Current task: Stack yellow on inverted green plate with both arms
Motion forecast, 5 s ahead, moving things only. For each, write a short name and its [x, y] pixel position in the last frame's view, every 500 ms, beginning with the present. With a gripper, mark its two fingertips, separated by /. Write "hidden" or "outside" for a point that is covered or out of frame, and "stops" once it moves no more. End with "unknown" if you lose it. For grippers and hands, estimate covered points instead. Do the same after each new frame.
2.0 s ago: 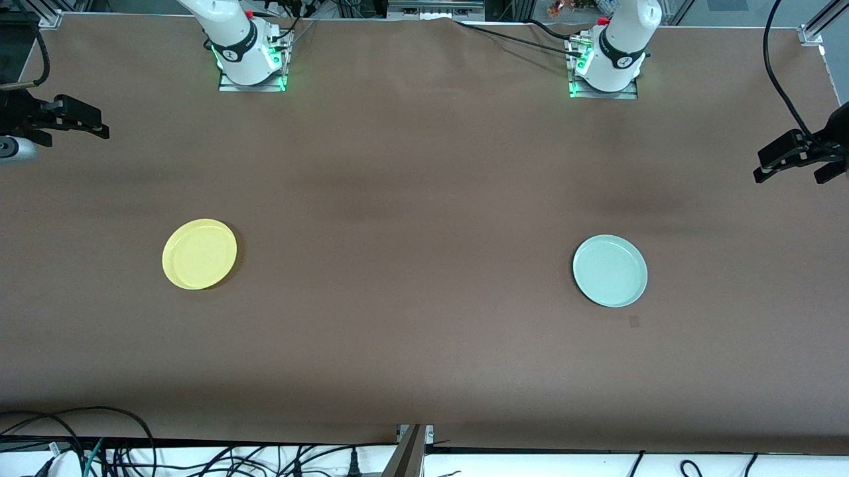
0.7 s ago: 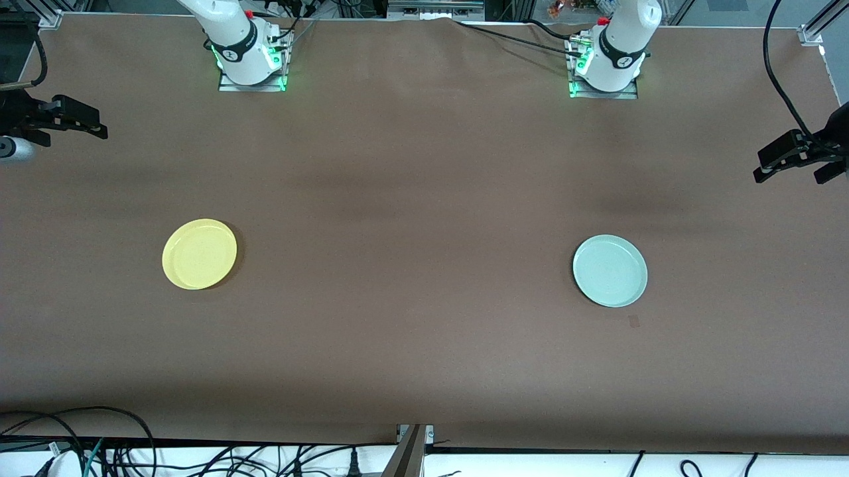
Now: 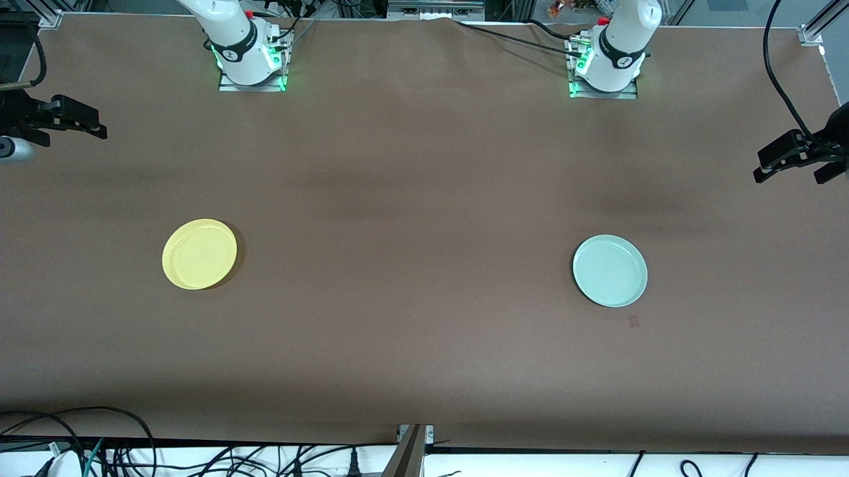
pale green plate: [610, 270] [610, 270] [610, 270] [610, 270] [610, 270] [611, 270] [614, 268] [616, 259] [614, 252] [612, 245] hidden
robot's left gripper: [758, 177]/[815, 178] [715, 204]/[765, 205] [686, 227]/[732, 228] [655, 262]/[694, 259] [641, 264]/[677, 259] [629, 261]/[662, 256] [637, 259]/[649, 257] [642, 246]/[646, 245] [653, 246]/[657, 246] [649, 241]/[652, 241] [620, 219]/[624, 219]
robot's right gripper: [50, 140]/[102, 133] [51, 142]/[103, 135] [61, 154]/[111, 146] [70, 181]/[117, 177] [93, 228]/[134, 225] [123, 243]/[161, 241] [144, 245]/[178, 244] [150, 248]/[181, 245] [149, 248]/[179, 245] [153, 248]/[180, 244] [167, 248]/[175, 247]

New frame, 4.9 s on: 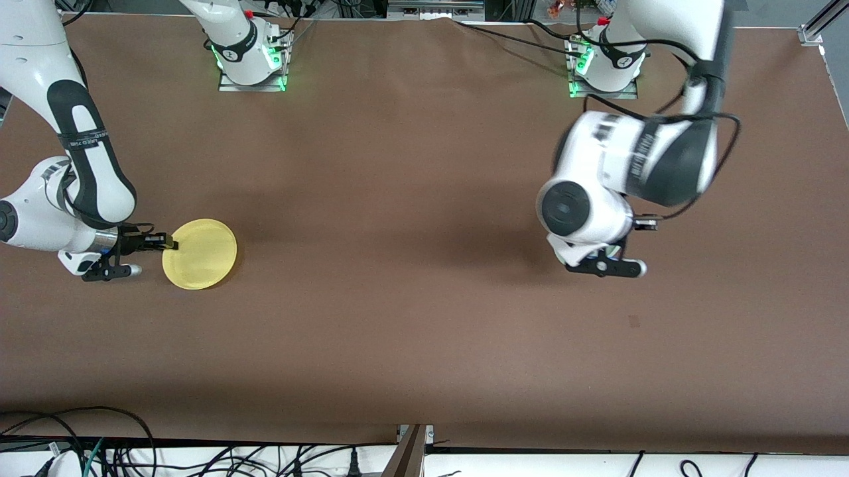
yellow plate: [199, 254] [205, 244] [202, 247] [194, 248] [183, 247] [172, 246] [160, 239] [149, 226] [147, 220] [175, 218] [198, 219]
pale green plate: hidden [545, 199] [491, 182] [456, 180] [438, 189] [420, 198] [416, 205] [420, 206] [414, 201] [410, 208] [396, 209]
robot's left gripper: [626, 223]/[630, 223] [571, 187]/[574, 186] [496, 156]/[497, 154] [447, 155]/[448, 153] [422, 163]/[424, 161] [424, 173]/[425, 171] [428, 182]/[429, 180] [428, 189]/[433, 180] [413, 192]/[430, 178] [397, 195]/[426, 189] [370, 195]/[403, 193]
robot's right gripper: [165, 248]/[176, 246] [171, 247]/[171, 247] [168, 251]/[168, 251] [153, 256]/[153, 255] [139, 258]/[139, 258] [132, 257]/[133, 257] [117, 249]/[118, 248] [105, 237]/[105, 237] [103, 229]/[104, 229] [130, 225]/[131, 225] [158, 225]/[158, 225]

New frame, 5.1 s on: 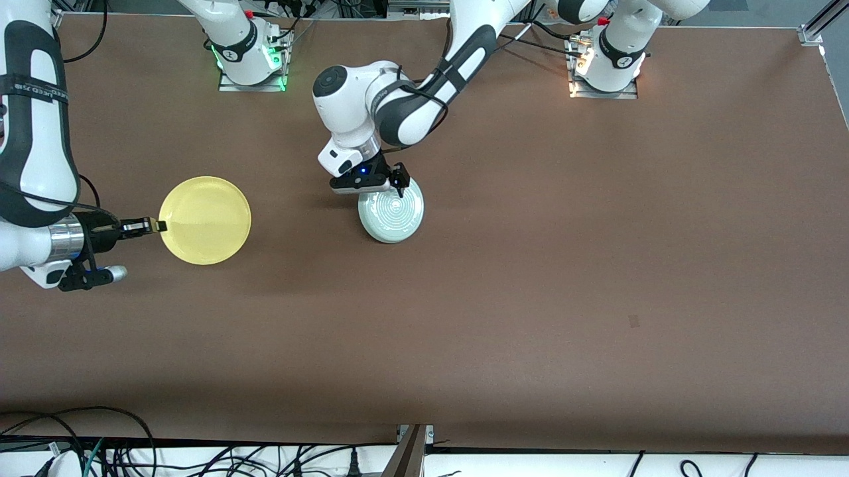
yellow plate: [204, 220] [211, 220] [225, 222] [268, 220] [326, 212] [377, 206] [390, 208] [393, 209] stops
robot's left gripper: [366, 196]/[399, 194] [334, 196]/[369, 197] [347, 225]/[383, 223] [419, 257]/[460, 251] [521, 262]/[565, 255] [649, 246]/[699, 245] [706, 223]/[759, 219] [727, 210]/[778, 202] [753, 213]/[805, 203] [756, 213]/[808, 203] [748, 215]/[801, 205]
robot's right gripper: [163, 226]/[164, 226] [170, 225]/[171, 225] [179, 230]/[180, 229] [222, 224]/[223, 224] [288, 216]/[288, 216] [341, 207]/[341, 207] [356, 208]/[357, 208] [357, 209]/[358, 209] [361, 211]/[361, 211] [356, 214]/[367, 213] [310, 219]/[343, 215]

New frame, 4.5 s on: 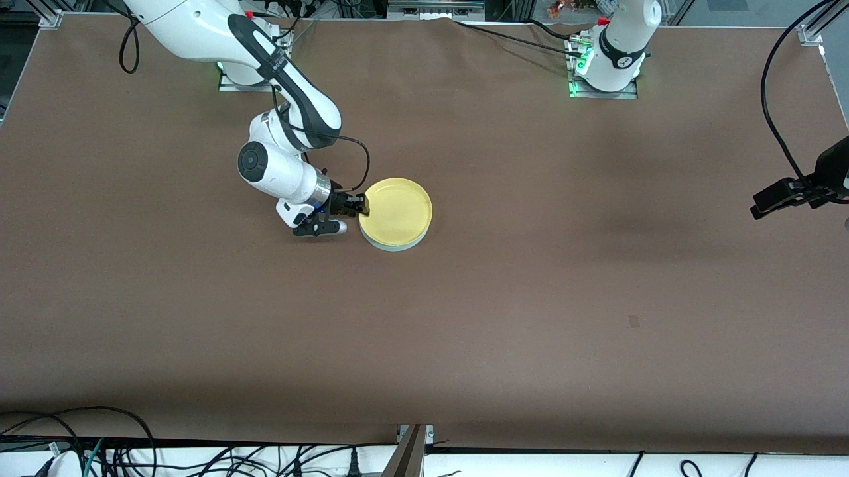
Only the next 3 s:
robot's left gripper: [755, 213]/[808, 203] [748, 215]/[800, 206] [744, 214]/[796, 205] [738, 214]/[790, 206] stops
robot's right gripper: [355, 214]/[367, 213] [303, 219]/[337, 215] [190, 214]/[235, 208] [114, 180]/[166, 179] [89, 161]/[146, 160] [64, 117]/[124, 116] [76, 122]/[134, 121]

